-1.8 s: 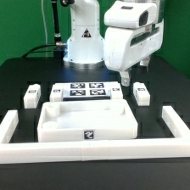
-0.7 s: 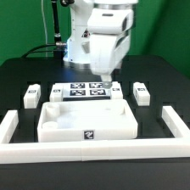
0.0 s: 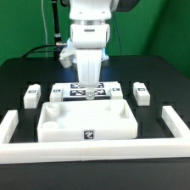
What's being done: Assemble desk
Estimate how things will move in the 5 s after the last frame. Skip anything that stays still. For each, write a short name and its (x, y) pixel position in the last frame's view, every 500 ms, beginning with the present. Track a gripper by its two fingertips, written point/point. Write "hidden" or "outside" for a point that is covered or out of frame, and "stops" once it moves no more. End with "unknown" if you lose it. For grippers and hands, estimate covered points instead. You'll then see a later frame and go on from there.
white square tabletop: (87, 121) (87, 121) (87, 121) (85, 121) (84, 122) (101, 124) (118, 126) (125, 127) stops
gripper: (90, 97)/(91, 87) (86, 110)/(86, 99) (85, 114)/(85, 105) (85, 110)/(85, 109) (85, 110)/(85, 109) (91, 112)/(91, 111) (121, 117)/(121, 116) (121, 120)/(120, 114) (123, 124)/(119, 110) (123, 124)/(119, 110) (122, 97)/(131, 87)

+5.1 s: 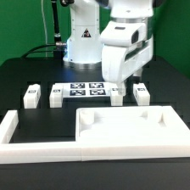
white tagged table leg: (141, 94) (141, 94) (141, 94) (141, 94) (141, 94) (141, 94) (141, 94) (141, 94) (140, 85) (139, 75) (140, 73)
gripper: (127, 93)/(138, 84) (134, 93)/(152, 85) (141, 88)/(164, 83) (139, 93)/(162, 88) (136, 93)/(160, 90) (134, 94)/(157, 91) (133, 97)/(156, 95) (139, 97)/(151, 95) (140, 96)/(150, 95) (132, 70)/(144, 68) (142, 62)/(154, 60)

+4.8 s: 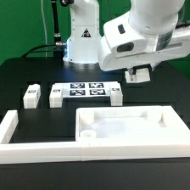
white tagged table leg: (137, 74) (145, 72) (152, 70) (161, 72) (169, 87) (171, 94) (174, 103) (174, 107) stops
gripper: (135, 73)/(146, 71) (145, 62)/(158, 59) (149, 48)/(163, 45) (151, 49)/(166, 47) (165, 64)/(179, 62) (162, 73)/(176, 71) (167, 83)/(181, 80) (168, 87)/(182, 84) (166, 85)/(180, 83) (158, 86)/(187, 82) (157, 87)/(188, 82)

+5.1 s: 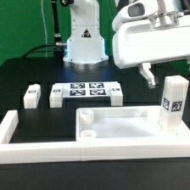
white tagged table leg: (173, 106) (173, 106) (174, 106) (173, 106) (169, 106) stops
gripper: (158, 86)/(188, 81) (162, 89)/outside (158, 88)/outside (152, 93)/(186, 86) (163, 92)/(179, 89) (161, 90)/(177, 92) (163, 88)/(174, 92) (159, 86)/(180, 95) (154, 89)/(188, 93) (157, 94)/outside (165, 93)/(182, 93)

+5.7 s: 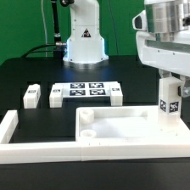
gripper: (173, 91)/(183, 95) (173, 90)/(188, 97) (165, 92)/outside (156, 97)/outside (160, 97)/(188, 93) (167, 95)/(182, 96) (172, 95)/(181, 98) (164, 96)/outside (155, 99)/(188, 96) (163, 98)/(184, 96) (164, 98)/(180, 98)

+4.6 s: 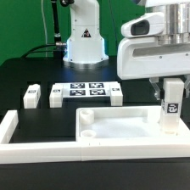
white tagged table leg: (172, 108) (170, 108) (168, 108) (168, 108) (168, 108) (169, 108) (170, 109) stops
gripper: (162, 98)/(183, 97) (165, 97)/(179, 98) (165, 96)/(177, 100) (158, 94)/outside (154, 96)/(188, 93) (158, 97)/(184, 91) (162, 96)/(178, 94) (165, 94)/(179, 97) (168, 94)/(177, 99) (157, 92)/(188, 96) (155, 95)/outside

